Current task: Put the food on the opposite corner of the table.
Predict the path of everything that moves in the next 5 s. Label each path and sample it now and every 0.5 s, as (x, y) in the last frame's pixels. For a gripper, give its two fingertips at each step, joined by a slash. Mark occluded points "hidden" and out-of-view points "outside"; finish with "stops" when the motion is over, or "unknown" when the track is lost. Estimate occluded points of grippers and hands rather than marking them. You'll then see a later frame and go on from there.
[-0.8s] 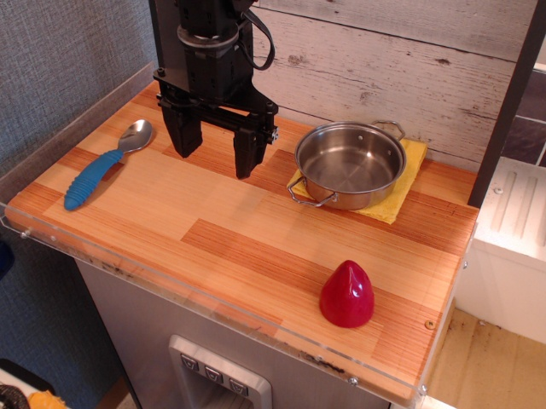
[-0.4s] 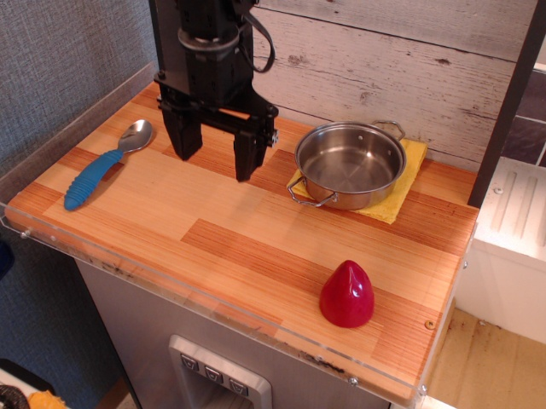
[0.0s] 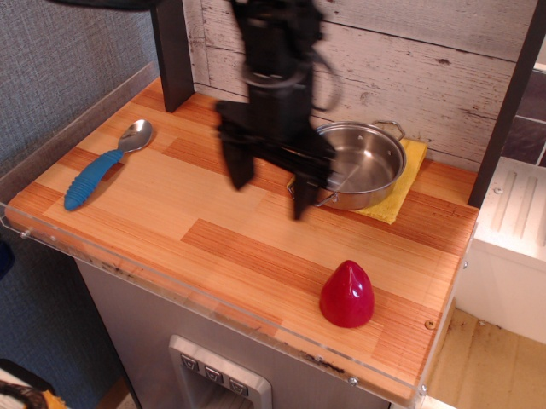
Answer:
red cone-shaped toy food: (347, 296) (348, 296) (353, 300) (356, 302) (307, 241) (257, 180) (208, 119) (203, 123) stops
black robot gripper: (240, 187)/(299, 217) (316, 251)/(377, 295) (329, 280)/(388, 327) (326, 292)/(373, 330) (277, 236)/(322, 265) (229, 180)/(272, 200) (181, 124)/(221, 135) (176, 130)/(218, 139) (163, 124)/(211, 133) (161, 109)/(216, 123) (189, 145)/(241, 164)

